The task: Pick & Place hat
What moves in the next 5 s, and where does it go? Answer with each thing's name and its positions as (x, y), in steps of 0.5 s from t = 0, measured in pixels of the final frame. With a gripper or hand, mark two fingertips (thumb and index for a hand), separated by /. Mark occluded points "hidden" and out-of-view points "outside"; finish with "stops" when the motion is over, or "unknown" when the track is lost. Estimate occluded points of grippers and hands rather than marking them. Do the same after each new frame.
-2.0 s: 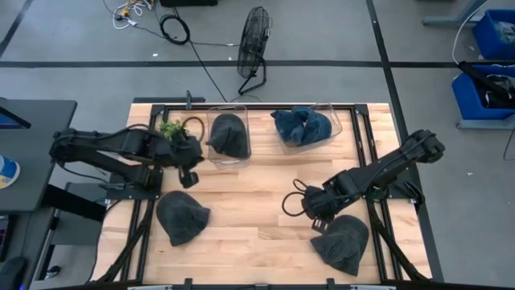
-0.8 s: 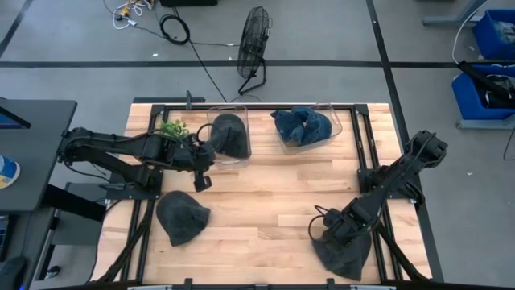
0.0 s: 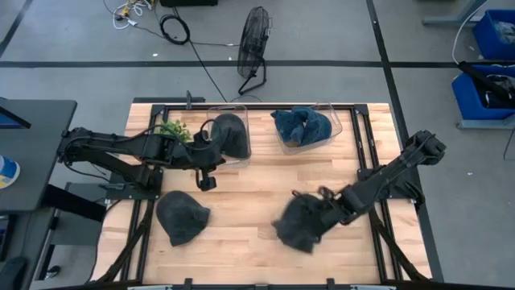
dark gray cap: (301, 222) (265, 182) (260, 174) (261, 174) (261, 174) (257, 176) (256, 176) (244, 166) (225, 125) (229, 124) (233, 123)
robot's left gripper: (225, 161)/(225, 162) (228, 163)/(228, 165) (245, 164)/(245, 175) (257, 164)/(257, 175) (261, 164)/(260, 175) (259, 168)/(259, 171) (258, 169)/(258, 170) (254, 161)/(254, 161) (233, 124)/(233, 125) (228, 124)/(228, 124) (227, 126)/(227, 127)
robot's right gripper: (306, 218)/(306, 218) (273, 179)/(273, 179) (267, 169)/(267, 169) (264, 173)/(264, 173) (261, 171)/(261, 171) (259, 173)/(259, 173) (261, 173)/(262, 172) (267, 176)/(269, 168) (284, 173)/(286, 167) stops

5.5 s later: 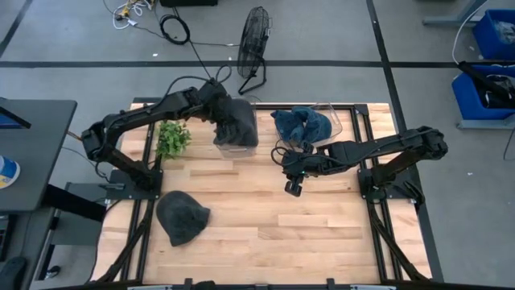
dark gray cap: (182, 217) (182, 217) (182, 217) (182, 217) (182, 217) (182, 217) (182, 217) (182, 217) (181, 218) (179, 218) (191, 223)
robot's left gripper: (234, 119)/(234, 119) (235, 122)/(235, 123) (233, 122)/(233, 124) (230, 119)/(232, 128) (214, 145)/(216, 153) (199, 184)/(201, 191) (190, 201)/(193, 209) (194, 207)/(196, 215) (187, 207)/(189, 214) (189, 206)/(190, 212) (201, 211)/(201, 211)

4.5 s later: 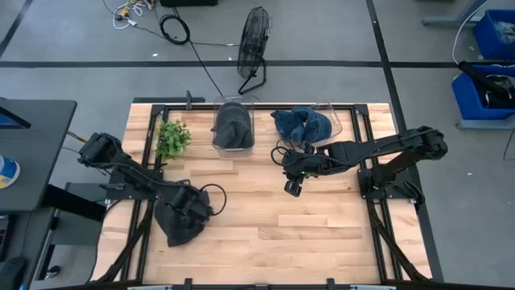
dark gray cap: (179, 218) (191, 223) (213, 173) (220, 132) (228, 125) (233, 126) stops
human hand: outside outside outside outside (217, 288)/(221, 284) (225, 288)/(229, 280) (228, 288)/(231, 280) outside outside outside outside
robot's left gripper: (189, 206)/(190, 212) (201, 211)/(201, 211) (221, 168)/(221, 168) (229, 132)/(229, 132) (239, 121)/(239, 121) (244, 129)/(244, 129) (248, 127)/(247, 128) (248, 121)/(246, 128) (246, 110)/(244, 119) (215, 108)/(215, 119) (203, 120)/(205, 130)
robot's right gripper: (283, 173)/(285, 167) (285, 174)/(287, 168) (298, 175)/(301, 169) (297, 175)/(299, 169) (294, 175)/(296, 169) (293, 173)/(296, 167) (292, 173)/(294, 167) (291, 173)/(294, 167) (291, 173)/(294, 167) (299, 164)/(300, 157) (310, 170)/(310, 163)

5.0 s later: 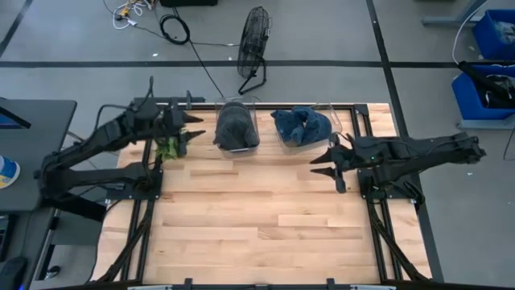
robot's left gripper: (203, 120)/(205, 130) (201, 127)/(203, 136) (200, 130)/(203, 139) (200, 133)/(203, 141) (200, 134)/(203, 143) (202, 137)/(205, 145) (203, 140)/(205, 147) (199, 138)/(201, 144) (197, 143)/(199, 150) stops
robot's right gripper: (310, 170)/(310, 163) (316, 166)/(316, 159) (322, 164)/(322, 157) (323, 166)/(323, 159) stops

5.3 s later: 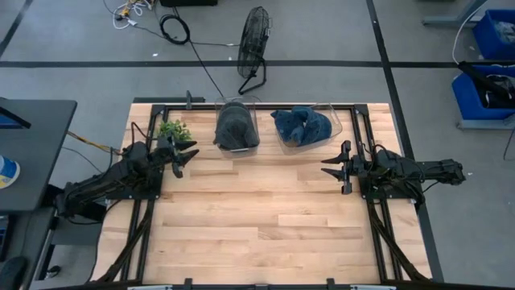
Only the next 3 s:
human hand: outside outside outside outside (13, 286)/(21, 271) (22, 288)/(30, 277) (22, 288)/(30, 277)

